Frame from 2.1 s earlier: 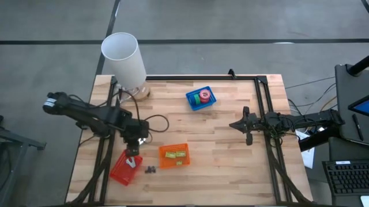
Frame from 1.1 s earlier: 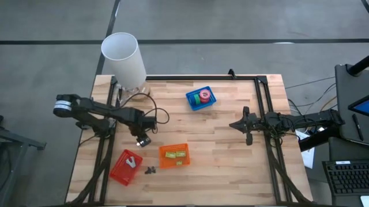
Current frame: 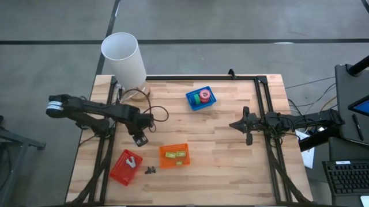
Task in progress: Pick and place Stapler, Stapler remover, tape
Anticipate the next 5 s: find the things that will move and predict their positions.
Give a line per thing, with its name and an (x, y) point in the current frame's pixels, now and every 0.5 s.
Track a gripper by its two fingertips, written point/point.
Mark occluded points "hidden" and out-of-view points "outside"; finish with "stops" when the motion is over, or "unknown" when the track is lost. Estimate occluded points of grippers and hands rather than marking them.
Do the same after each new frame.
robot's left gripper: (140, 136)/(141, 138) (133, 147)/(134, 149) (129, 158)/(129, 160) (128, 161)/(128, 163) (128, 160)/(130, 165) (148, 154)/(149, 161) (154, 160)/(156, 167) (152, 165)/(153, 172) (150, 169)/(151, 174) (152, 173)/(152, 173) (152, 170)/(152, 170)

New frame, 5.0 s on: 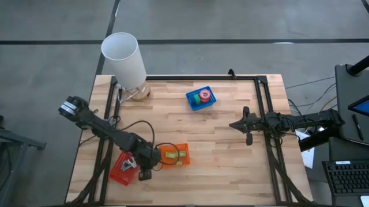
black staple remover: hidden hidden hidden hidden hidden hidden (168, 177) (176, 186) (176, 186) (176, 186) hidden
robot's left gripper: (152, 170)/(152, 170) (150, 167)/(150, 173) (147, 170)/(145, 178) (147, 170)/(146, 178) (149, 171)/(148, 177) (148, 173)/(148, 175) (147, 175)/(147, 175) (157, 179)/(157, 181) (167, 173)/(173, 174) (172, 184)/(179, 184) (172, 186)/(179, 186)

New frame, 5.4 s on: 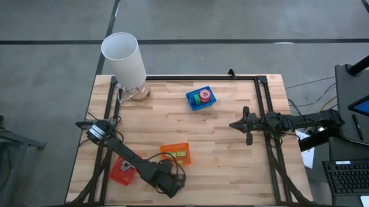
robot's left gripper: (173, 182)/(176, 183) (174, 183)/(175, 183) (173, 183)/(174, 183) (169, 191)/(176, 191) (167, 192)/(174, 191) (167, 191)/(174, 191) (170, 187)/(173, 187) (172, 186)/(172, 186) (172, 185)/(172, 185) (169, 181)/(169, 181) (167, 180)/(167, 180)

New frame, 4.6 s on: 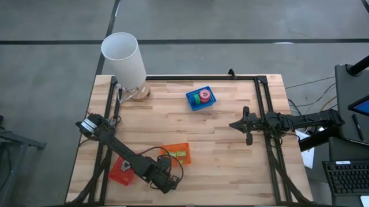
robot's left gripper: (169, 180)/(169, 180) (167, 181)/(167, 181) (162, 180)/(162, 180) (151, 173)/(151, 173) (135, 160)/(135, 160) (125, 163)/(126, 163) (121, 160)/(126, 165) (148, 157)/(150, 159) (173, 143)/(173, 143) (161, 123)/(161, 123) (147, 115)/(147, 115)

